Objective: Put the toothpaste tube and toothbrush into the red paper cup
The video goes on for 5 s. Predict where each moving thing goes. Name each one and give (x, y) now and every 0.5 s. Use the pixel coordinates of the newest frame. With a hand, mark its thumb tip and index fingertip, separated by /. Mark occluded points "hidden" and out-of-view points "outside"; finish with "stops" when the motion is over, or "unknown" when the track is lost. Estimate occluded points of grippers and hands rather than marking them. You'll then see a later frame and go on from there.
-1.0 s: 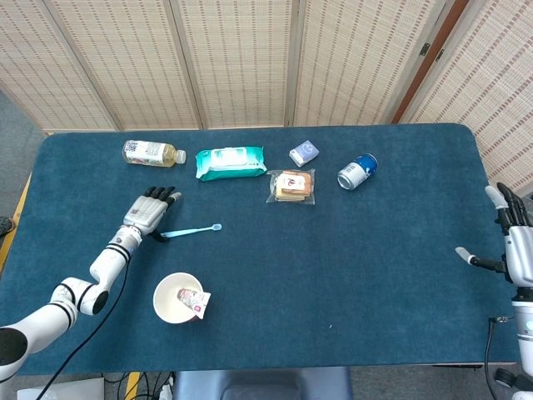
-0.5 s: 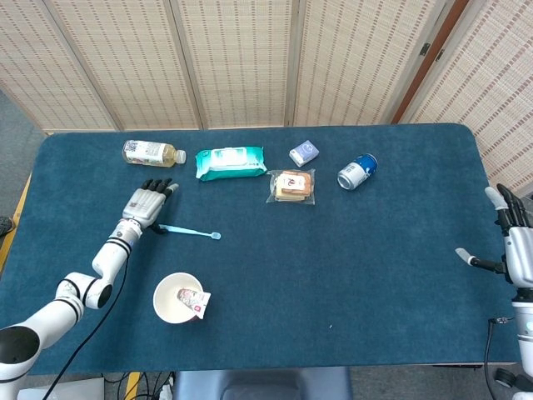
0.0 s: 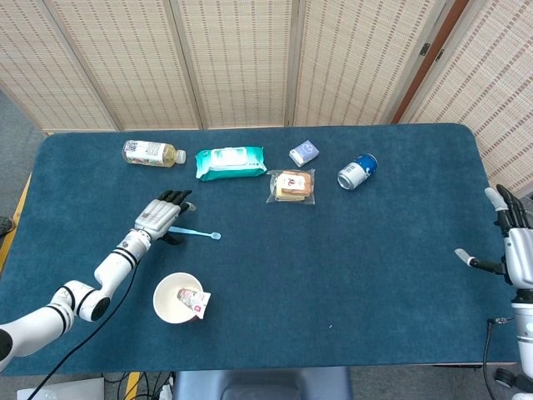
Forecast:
light blue toothbrush: (190, 231) (190, 231) (190, 231) (190, 231) (190, 231) (189, 232) (189, 230) (188, 231) (190, 230) (193, 234) (198, 243)
left robot hand: (179, 242)/(194, 208) (177, 240)/(189, 218) (183, 240)/(189, 224) (182, 239)/(186, 226) (181, 239)/(184, 228) (181, 238)/(183, 229) (181, 237)/(182, 228) (181, 238)/(182, 229) (184, 236)/(183, 229) (187, 241)/(187, 232) (192, 251)/(191, 243)
right robot hand: (456, 250)/(486, 189) (457, 252)/(488, 192) (458, 254)/(488, 194) (457, 254)/(487, 194) (457, 255)/(486, 195) (455, 256)/(484, 196) (453, 256)/(482, 196) (450, 256)/(478, 196) (448, 255)/(475, 195) (460, 251)/(492, 189) (465, 248)/(500, 186)

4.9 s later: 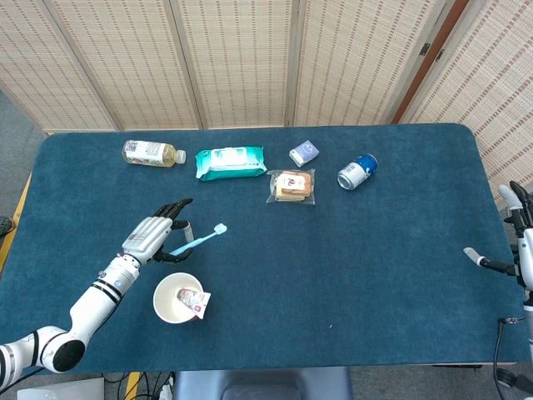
light blue toothbrush: (197, 242) (200, 253) (206, 260) (206, 262) (199, 262) (191, 264) (184, 266) (184, 269) (192, 279) stops
left robot hand: (192, 250)/(191, 242) (194, 261)/(194, 252) (201, 268)/(200, 260) (201, 271)/(200, 263) (192, 273)/(192, 265) (187, 273)/(187, 266) (181, 277)/(180, 269) (177, 277)/(182, 270) (174, 278)/(183, 255) (149, 267)/(157, 238) (76, 243)/(97, 217)
right robot hand: (465, 248)/(500, 186) (464, 249)/(499, 187) (462, 254)/(495, 192) (460, 257)/(491, 196) (457, 259)/(488, 198) (456, 259)/(486, 196) (454, 259)/(482, 197) (454, 261)/(482, 198) (453, 260)/(481, 198) (455, 261)/(485, 198) (452, 267)/(478, 205)

